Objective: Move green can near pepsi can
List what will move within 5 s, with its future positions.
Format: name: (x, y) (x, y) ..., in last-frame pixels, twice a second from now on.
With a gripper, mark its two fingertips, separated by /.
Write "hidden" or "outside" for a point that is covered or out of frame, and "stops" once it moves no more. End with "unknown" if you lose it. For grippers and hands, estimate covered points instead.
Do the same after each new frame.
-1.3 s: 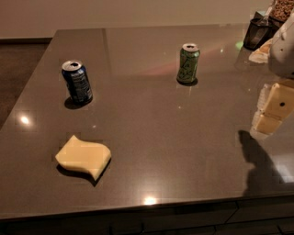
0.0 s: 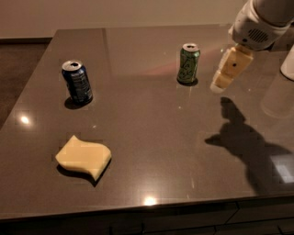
green can: (188, 64) (188, 64) (188, 64) (188, 64) (188, 64) (185, 64) (174, 64) (154, 70) (136, 71) (125, 73) (116, 78)
robot gripper: (215, 90)/(216, 76) (199, 82)/(207, 67) (183, 75)/(198, 58) (177, 71)/(194, 54) (178, 68)/(190, 55) (178, 66)/(187, 57) (167, 67)/(175, 56) (148, 72)/(156, 62) (131, 75)/(138, 63) (120, 78)/(126, 65) (112, 82)/(118, 69)

